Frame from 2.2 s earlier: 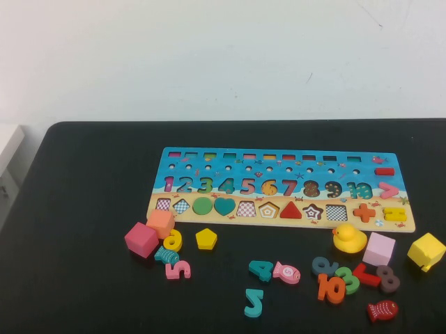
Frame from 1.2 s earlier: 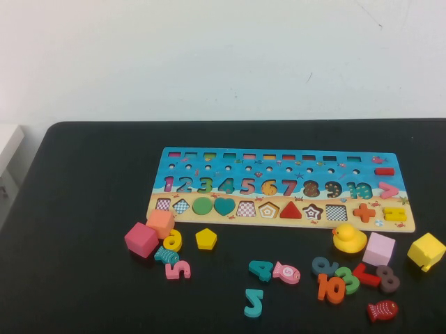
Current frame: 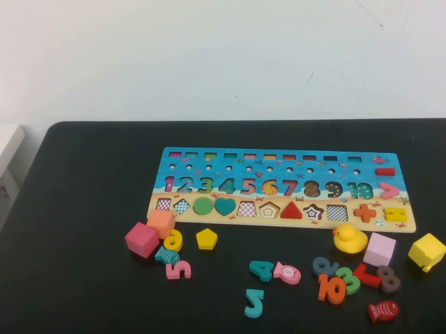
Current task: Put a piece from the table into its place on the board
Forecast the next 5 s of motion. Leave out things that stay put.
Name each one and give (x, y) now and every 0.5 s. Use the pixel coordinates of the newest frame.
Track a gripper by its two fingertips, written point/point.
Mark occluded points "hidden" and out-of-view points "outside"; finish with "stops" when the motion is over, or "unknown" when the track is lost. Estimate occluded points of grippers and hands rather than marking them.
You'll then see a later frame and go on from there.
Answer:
robot's left gripper: outside outside outside (130, 232)/(130, 232) (222, 235)/(223, 235) (196, 228)/(219, 240) (204, 231)/(227, 241) (197, 226)/(220, 236) (195, 239)/(215, 249) (200, 230)/(217, 238) (204, 225)/(221, 232)

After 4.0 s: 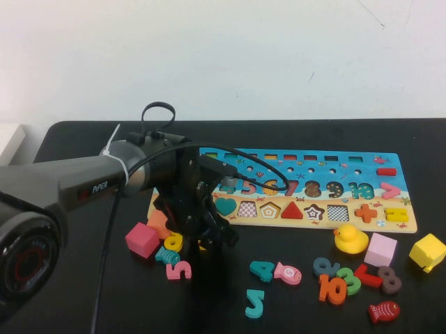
yellow pentagon piece: (208, 239) hidden hidden hidden hidden (272, 205) (274, 209) (275, 209) hidden hidden hidden
wooden puzzle board: (281, 189) (281, 189) (281, 189) (281, 189) (283, 189) (285, 189) (285, 189) (288, 189) (293, 188) (295, 186) (297, 186)
robot's left gripper: (195, 239)/(215, 249) (200, 230)/(217, 238) (204, 225)/(221, 232) (248, 185)/(265, 191) (260, 202)/(276, 207) (261, 205)/(278, 212) (261, 210)/(278, 216) (265, 210)/(281, 218) (272, 206)/(288, 215) (276, 203)/(292, 212) (281, 201)/(297, 210)

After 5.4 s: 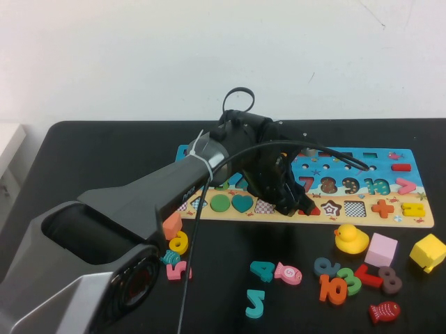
robot's left gripper: (275, 200)/(290, 210) (276, 201)/(291, 210) (276, 203)/(291, 212) (276, 204)/(291, 213) (272, 204)/(289, 215) (271, 191)/(294, 205) (278, 133)/(289, 140) outside outside outside outside

